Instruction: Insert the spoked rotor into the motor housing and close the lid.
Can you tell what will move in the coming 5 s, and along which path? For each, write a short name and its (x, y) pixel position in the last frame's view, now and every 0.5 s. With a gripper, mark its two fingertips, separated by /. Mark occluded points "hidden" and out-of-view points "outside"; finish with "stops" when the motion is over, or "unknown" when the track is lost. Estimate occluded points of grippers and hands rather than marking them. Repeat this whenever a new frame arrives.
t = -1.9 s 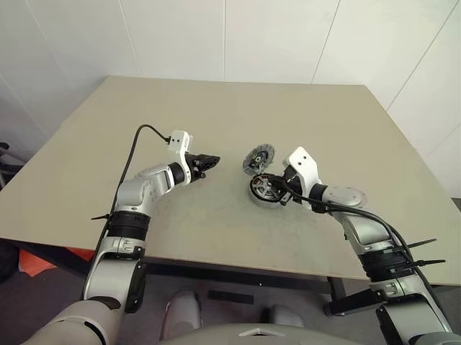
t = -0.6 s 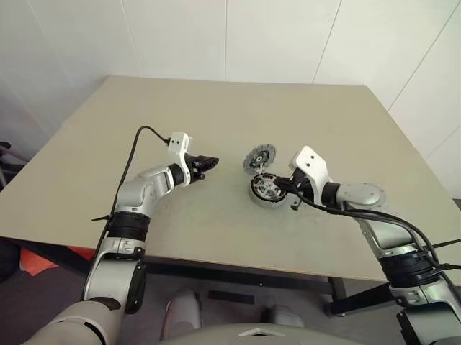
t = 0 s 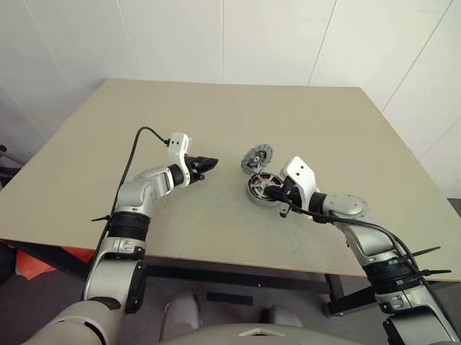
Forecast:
left gripper: (218, 160)/(217, 161) (219, 160)/(218, 162) (218, 161)/(217, 162) (218, 161)/(216, 163) (217, 162)/(216, 164) (217, 163)/(216, 164) (218, 164)/(216, 166) (220, 165)/(218, 166) (214, 167)/(212, 168) stops
right gripper: (264, 190)/(265, 188) (274, 167)/(276, 166) (274, 173)/(276, 171) (269, 180)/(270, 178) (268, 178)/(270, 175) (272, 174)/(274, 172) (283, 178)/(284, 176) (291, 179)/(293, 178) (284, 189)/(285, 186) (277, 189)/(278, 185) (269, 185)/(271, 182)

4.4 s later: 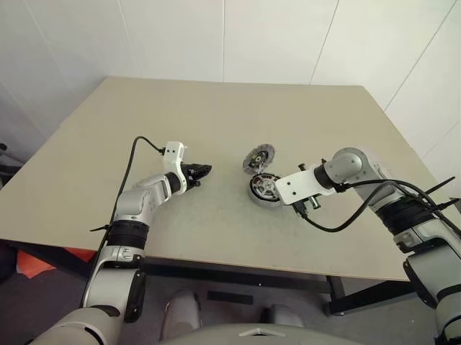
spoked rotor: (267, 187) (262, 188) (257, 189) (254, 191) (258, 192) (258, 192) (257, 192) (256, 192) (257, 192) (257, 189) (256, 186)
round gray motor housing: (267, 191) (262, 192) (257, 193) (254, 194) (257, 195) (257, 195) (256, 195) (256, 195) (257, 195) (257, 192) (256, 189)
round gray motor lid: (259, 160) (262, 162) (265, 164) (270, 168) (277, 170) (277, 170) (277, 170) (277, 170) (278, 169) (282, 170) (287, 172)
left gripper: (212, 166)/(210, 167) (212, 169)/(210, 170) (211, 172)/(210, 173) (210, 175)/(209, 176) stops
right gripper: (278, 190)/(279, 186) (271, 186)/(273, 182) (264, 182)/(266, 178) (258, 178)/(261, 174) (269, 190)/(272, 183) (265, 194)/(267, 187) (263, 197)/(264, 189) (264, 201)/(265, 192) (264, 198)/(265, 187) (260, 197)/(262, 183) (256, 197)/(258, 181)

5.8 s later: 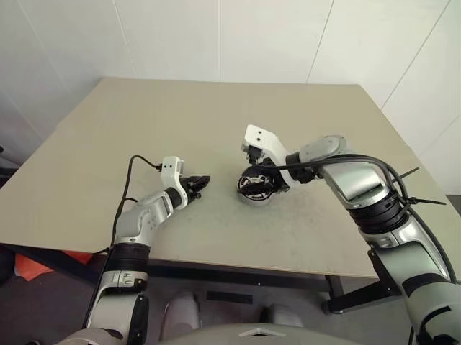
round gray motor lid: (285, 174) (290, 174) (278, 178) (265, 182) (259, 185) stops
left gripper: (210, 177)/(209, 178) (214, 170)/(212, 172) (221, 166)/(219, 167) (229, 167)/(227, 167) (231, 166)/(229, 166) (233, 175)/(229, 172) (234, 180)/(227, 172) stops
right gripper: (237, 191)/(242, 174) (267, 123)/(278, 109) (277, 148)/(283, 142) (258, 176)/(260, 174) (257, 172)/(259, 170) (260, 167)/(267, 160) (248, 184)/(266, 166) (246, 188)/(261, 170) (249, 181)/(257, 172) (249, 185)/(261, 171) (249, 188)/(265, 170)

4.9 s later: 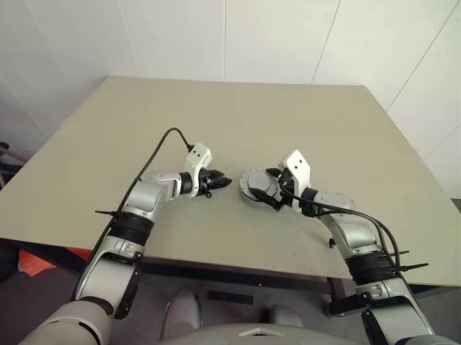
left gripper: (232, 180)/(225, 175) (231, 180)/(224, 175) (231, 180)/(223, 175) (230, 180)/(223, 175) (230, 181)/(223, 175) (230, 181)/(223, 176) (231, 185)/(223, 179) (231, 187)/(223, 181) (231, 187)/(224, 181) (232, 187)/(224, 181) (253, 172)/(246, 173)

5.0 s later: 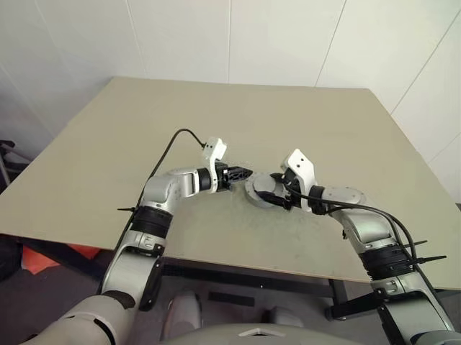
round gray motor housing: (263, 190) (264, 191) (264, 192) (266, 192) (268, 193) (266, 192) (264, 190) (261, 190) (260, 186) (259, 156) (252, 150)
round gray motor lid: (264, 187) (264, 188) (265, 188) (267, 188) (268, 189) (267, 188) (264, 186) (262, 185) (261, 182) (259, 152) (252, 146)
left gripper: (253, 172)/(246, 173) (257, 177)/(250, 182) (255, 183)/(251, 186) (255, 186)/(252, 189) (256, 186)/(253, 189) (255, 185)/(251, 188) (251, 184)/(248, 187) (249, 183)/(245, 186) (247, 178)/(243, 182) (216, 146)/(212, 150) (222, 134)/(220, 146)
right gripper: (256, 192)/(269, 175) (256, 192)/(270, 175) (256, 192)/(271, 177) (258, 194)/(276, 175) (268, 176)/(287, 163) (272, 173)/(287, 172) (258, 175)/(268, 181) (246, 181)/(253, 192) (247, 179)/(253, 191) (248, 147)/(253, 161) (240, 140)/(246, 155)

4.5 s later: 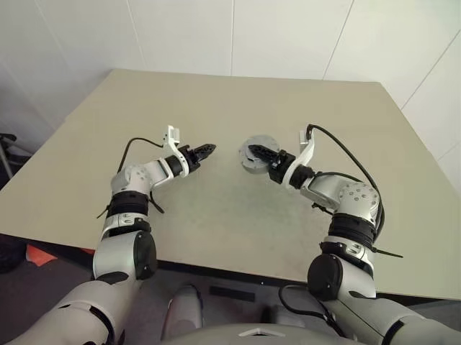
round gray motor housing: (259, 156) (252, 150) (244, 145) (242, 143) (243, 144) (243, 144) (243, 144) (220, 145) (191, 146) (161, 147) (135, 155)
round gray motor lid: (259, 152) (252, 146) (245, 140) (242, 138) (244, 140) (244, 139) (244, 139) (221, 140) (191, 141) (161, 142) (135, 151)
left gripper: (216, 146)/(212, 150) (222, 134)/(220, 146) (227, 122)/(228, 142) (233, 119)/(234, 140) (237, 125)/(235, 137) (236, 124)/(234, 137) (236, 124)/(234, 136) (211, 127)/(211, 138) (180, 131)/(181, 142) (149, 136)/(152, 145) (107, 142)/(111, 152)
right gripper: (248, 147)/(253, 161) (240, 140)/(246, 155) (233, 134)/(240, 150) (230, 133)/(237, 148) (231, 134)/(238, 149) (232, 134)/(238, 149) (232, 133)/(238, 149) (233, 135)/(240, 151) (233, 137)/(243, 153) (234, 139)/(245, 155) (231, 143)/(242, 158)

